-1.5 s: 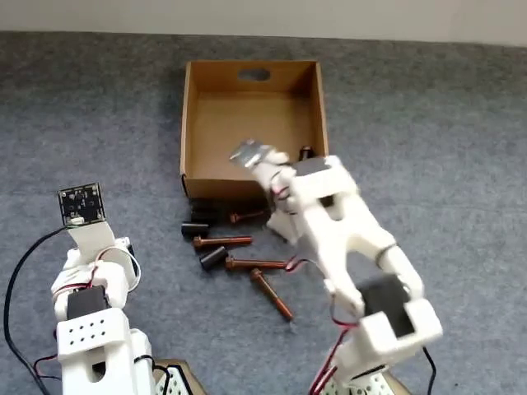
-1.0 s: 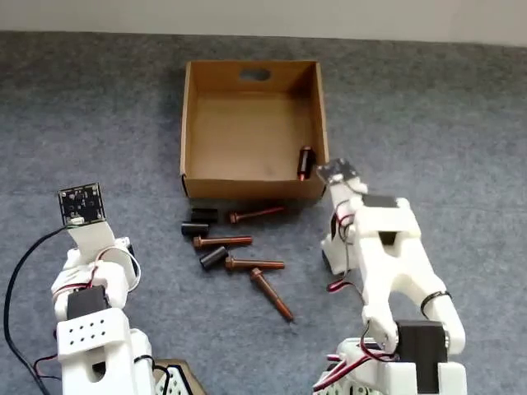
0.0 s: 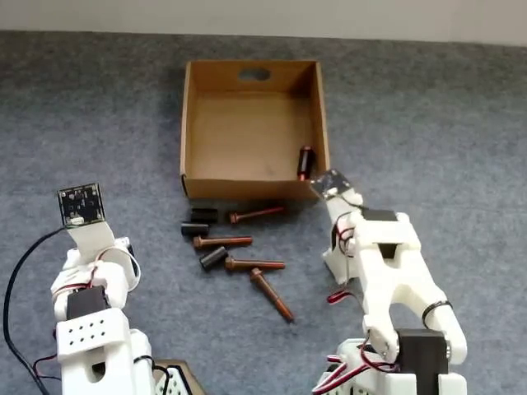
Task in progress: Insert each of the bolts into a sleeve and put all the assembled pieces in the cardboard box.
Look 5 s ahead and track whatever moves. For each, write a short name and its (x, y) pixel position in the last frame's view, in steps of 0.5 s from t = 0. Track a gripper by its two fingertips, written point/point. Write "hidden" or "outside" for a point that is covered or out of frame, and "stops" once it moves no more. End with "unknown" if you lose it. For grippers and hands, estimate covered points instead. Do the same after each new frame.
copper bolt: (222, 241) (222, 241) (222, 241) (222, 241) (222, 241) (222, 241) (222, 241) (222, 241) (211, 241) (196, 240) (181, 240)
left gripper: (107, 250)/(116, 249) (103, 242)/(112, 241) (99, 235)/(108, 233) (126, 226)/(136, 228) (173, 236)/(188, 238) (183, 240)/(203, 241) (191, 240)/(213, 242) (187, 241)/(208, 242) (183, 240)/(195, 241) (170, 236)/(181, 238) (154, 232)/(167, 236)
right gripper: (331, 260)/(345, 253) (326, 248)/(343, 243) (322, 235)/(340, 232) (321, 243)/(339, 241) stops

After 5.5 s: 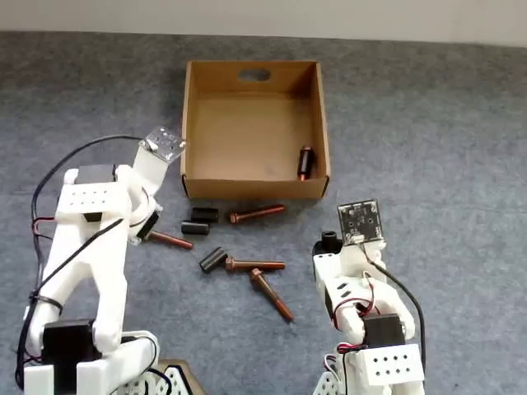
black sleeve: (329, 241) (329, 241) (329, 241) (329, 241) (329, 242) (329, 243) (332, 237) (304, 220) (264, 206) (261, 198) (260, 197)
copper bolt: (166, 239) (166, 239) (163, 243) (160, 259) (161, 275) (163, 278) (163, 275) hidden (172, 158) (235, 148) (276, 162)
left gripper: (137, 228)/(152, 234) (138, 234)/(156, 228) (143, 238)/(155, 232) (153, 247)/(162, 245) (166, 257)/(175, 262) (168, 260)/(177, 265) (169, 257)/(178, 263) (151, 211)/(163, 214) (163, 157)/(183, 157) (223, 141)/(248, 147) (265, 154)/(287, 163)
right gripper: (320, 244)/(338, 242) (320, 244)/(338, 242) (320, 244)/(338, 242) (320, 244)/(338, 242) (320, 245)/(338, 242) (320, 246)/(338, 243) (322, 241)/(341, 238) (293, 222)/(314, 215) (252, 207)/(275, 196) (249, 198)/(271, 188) (251, 198)/(273, 187)

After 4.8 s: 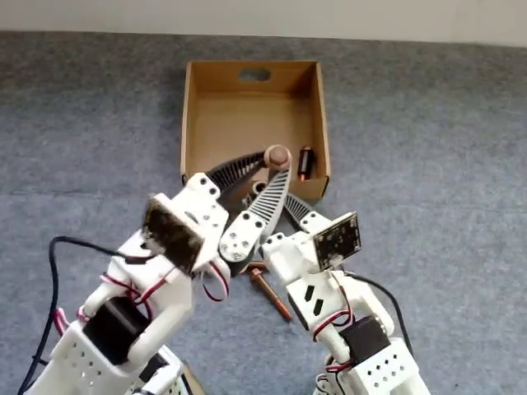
black sleeve: (260, 197) hidden hidden hidden hidden (273, 193) hidden hidden hidden (272, 200) (285, 209)
copper bolt: (277, 165) (275, 158) (273, 150) (267, 147) (260, 145) (257, 146) (263, 151) (268, 159) (271, 179) (272, 196) (285, 205)
left gripper: (265, 157)/(288, 166) (264, 150)/(286, 157) (262, 144)/(284, 148) (256, 140)/(278, 144) (249, 137)/(271, 141) (247, 138)/(268, 141) (253, 144)/(274, 147) (259, 152)/(279, 157) (260, 174)/(278, 181) (230, 199)/(247, 206) (141, 224)/(152, 225)
right gripper: (249, 198)/(271, 188) (254, 198)/(277, 187) (259, 197)/(282, 186) (260, 197)/(283, 186) (260, 197)/(283, 185) (260, 197)/(282, 185) (260, 197)/(282, 186) (260, 197)/(283, 186) (261, 198)/(283, 187) (261, 201)/(283, 191) (273, 208)/(296, 201)

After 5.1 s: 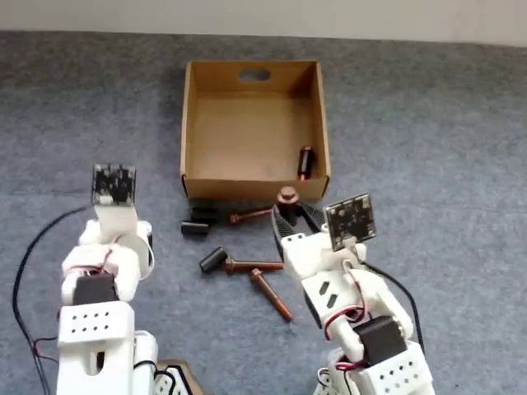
black sleeve: (287, 211) (294, 176) hidden hidden hidden hidden hidden (291, 162) stops
copper bolt: (287, 207) (293, 173) (297, 122) hidden hidden hidden hidden (291, 164) stops
left gripper: (123, 229)/(133, 229) (132, 245)/(142, 246) (134, 248)/(145, 249) (136, 248)/(147, 249) (138, 248)/(149, 250) (140, 249)/(151, 250) (140, 249)/(151, 250) (140, 249)/(151, 250) (136, 249)/(147, 250) (126, 249)/(137, 249) (120, 249)/(131, 248)
right gripper: (275, 210)/(298, 203) (281, 179)/(305, 171) (294, 120)/(312, 116) (290, 134)/(308, 130) (287, 148)/(304, 145) (283, 161)/(300, 159) (283, 146)/(303, 143) (288, 126)/(310, 123) (291, 148)/(313, 143) (267, 262)/(286, 249) (245, 279)/(263, 263)

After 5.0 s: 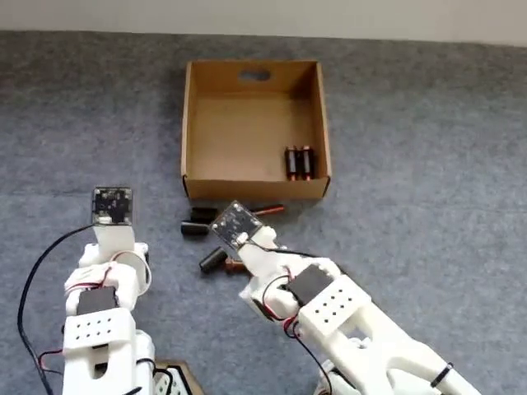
left gripper: (120, 249)/(131, 248) (69, 249)/(79, 244) stops
right gripper: (245, 279)/(263, 263) (213, 268)/(231, 250) (204, 268)/(221, 249) (206, 267)/(217, 251) (207, 265)/(217, 252) (207, 261)/(218, 249) (264, 241)/(278, 233) (324, 280)/(338, 273) (321, 280)/(334, 271) (323, 281)/(329, 269) (326, 284)/(326, 266)

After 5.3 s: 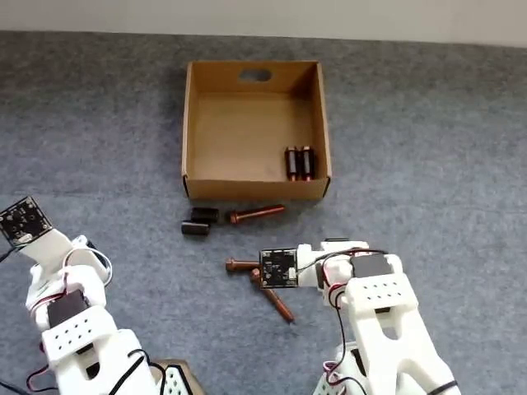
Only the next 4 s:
right gripper: (327, 286)/(326, 264) (328, 275)/(329, 252) (334, 277)/(329, 255) (331, 284)/(326, 263) (325, 283)/(327, 265) (318, 275)/(334, 261) (316, 278)/(332, 265) (315, 278)/(331, 266) (319, 258)/(334, 249)

